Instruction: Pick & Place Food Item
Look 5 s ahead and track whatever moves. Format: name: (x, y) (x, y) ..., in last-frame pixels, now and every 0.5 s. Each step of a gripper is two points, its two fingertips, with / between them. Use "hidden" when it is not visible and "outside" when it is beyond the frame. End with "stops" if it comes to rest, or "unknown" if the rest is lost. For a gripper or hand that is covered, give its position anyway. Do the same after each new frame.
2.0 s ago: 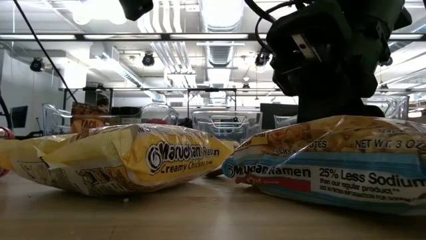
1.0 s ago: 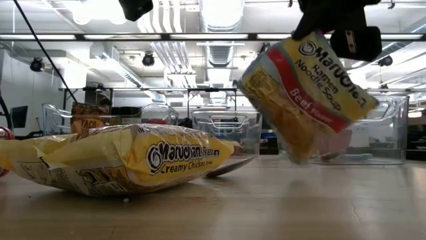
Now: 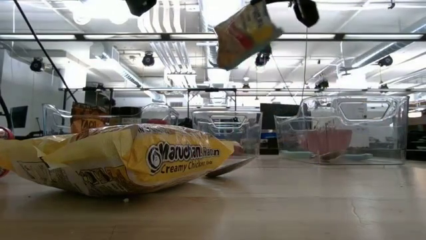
beef ramen packet: (246, 35) (248, 48) (231, 70) (227, 93) (225, 105) (223, 118) (222, 129) (222, 138) (223, 140) stops
robot's left gripper: outside outside outside outside outside outside outside outside outside (187, 0)/outside (186, 1)/outside
robot's right gripper: (252, 5)/(252, 5) (247, 18)/(247, 18) (226, 41)/(227, 41) (224, 67)/(224, 67) (221, 86)/(221, 86) (220, 94)/(220, 94) (223, 109)/(223, 109) (229, 126)/(229, 126) (230, 125)/(230, 125) (230, 125)/(230, 125) (227, 123)/(235, 128)

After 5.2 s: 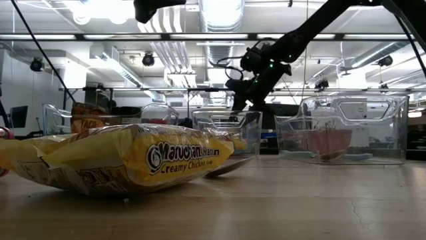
robot's left gripper: (186, 2)/outside (181, 10)/outside (175, 16)/outside (161, 26)/outside (144, 35)/outside (129, 79)/(114, 57) (121, 123)/(94, 121) (128, 131)/(92, 126) (124, 160)/(85, 165) (124, 177)/(104, 181) (116, 181)/(109, 183)
robot's right gripper: (230, 119)/(239, 124) (231, 99)/(238, 105) (241, 63)/(248, 72) (247, 46)/(257, 61) (217, 70)/(231, 87) (218, 16)/(233, 38) (235, 1)/(248, 22) (238, 3)/(252, 24) (239, 2)/(253, 23) (240, 4)/(254, 25) (243, 3)/(256, 24)

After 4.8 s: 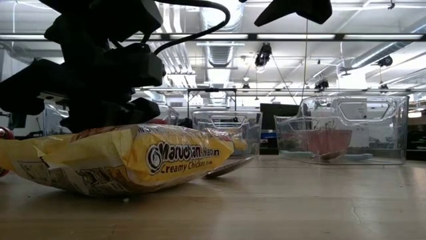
yellow creamy chicken ramen packet: (116, 159) (114, 159) (114, 159) (114, 159) (112, 159) (112, 159) (111, 158) (157, 65) (189, 54) (213, 52) (223, 70)
metal spoon with wooden handle: (176, 167) (166, 168) stops
robot's left gripper: (116, 184)/(109, 186) (108, 163)/(108, 163) (107, 158)/(106, 159) (137, 147)/(114, 147) (133, 155)/(110, 153) (126, 150)/(122, 150) (123, 128)/(122, 128) (152, 3)/(152, 3) (184, 4)/(184, 4) (202, 20)/(202, 20) (226, 38)/(226, 38)
robot's right gripper: (242, 4)/(256, 25) outside/(259, 22) outside/(260, 21) outside/(259, 21) outside/(259, 20) outside/(259, 20) outside/(262, 16) outside/(262, 17) outside outside outside

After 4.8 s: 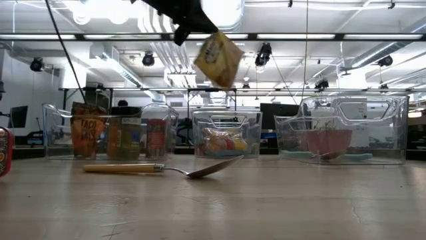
yellow creamy chicken ramen packet: (219, 60) (228, 86) (226, 109) (223, 122) (222, 132) stops
robot's left gripper: (216, 31)/(216, 31) (227, 59)/(227, 59) (219, 81)/(219, 81) (211, 102)/(211, 102) (207, 109)/(207, 109) (207, 109)/(207, 109) (204, 111)/(208, 107) (196, 93)/(205, 87) (190, 66)/(187, 54) (168, 71)/(150, 56) (174, 91)/(167, 79)

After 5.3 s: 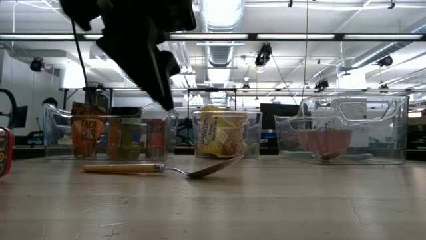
robot's left gripper: (169, 108)/(158, 99) (163, 147)/(141, 145) (165, 169)/(137, 178) (160, 182)/(154, 184) (162, 171)/(159, 172) (173, 133)/(173, 133) (171, 135)/(170, 134) (180, 148)/(177, 145) (183, 157)/(180, 157) (182, 171)/(179, 173) (178, 178)/(177, 178)
robot's right gripper: outside outside outside outside outside outside/(317, 0) outside/(319, 2) outside/(324, 7) outside/(322, 5) stops

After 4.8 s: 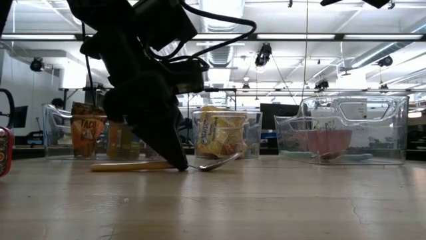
metal spoon with wooden handle: (166, 164) (166, 164) (172, 146) (177, 127) hidden hidden hidden hidden hidden hidden hidden
robot's left gripper: (180, 176)/(179, 177) (178, 176)/(178, 177) (183, 158)/(183, 158) (190, 136)/(190, 136) (215, 30)/(215, 30) outside outside outside outside outside outside
robot's right gripper: outside/(321, 4) outside/(322, 3) outside/(321, 2) outside outside outside outside outside outside outside outside

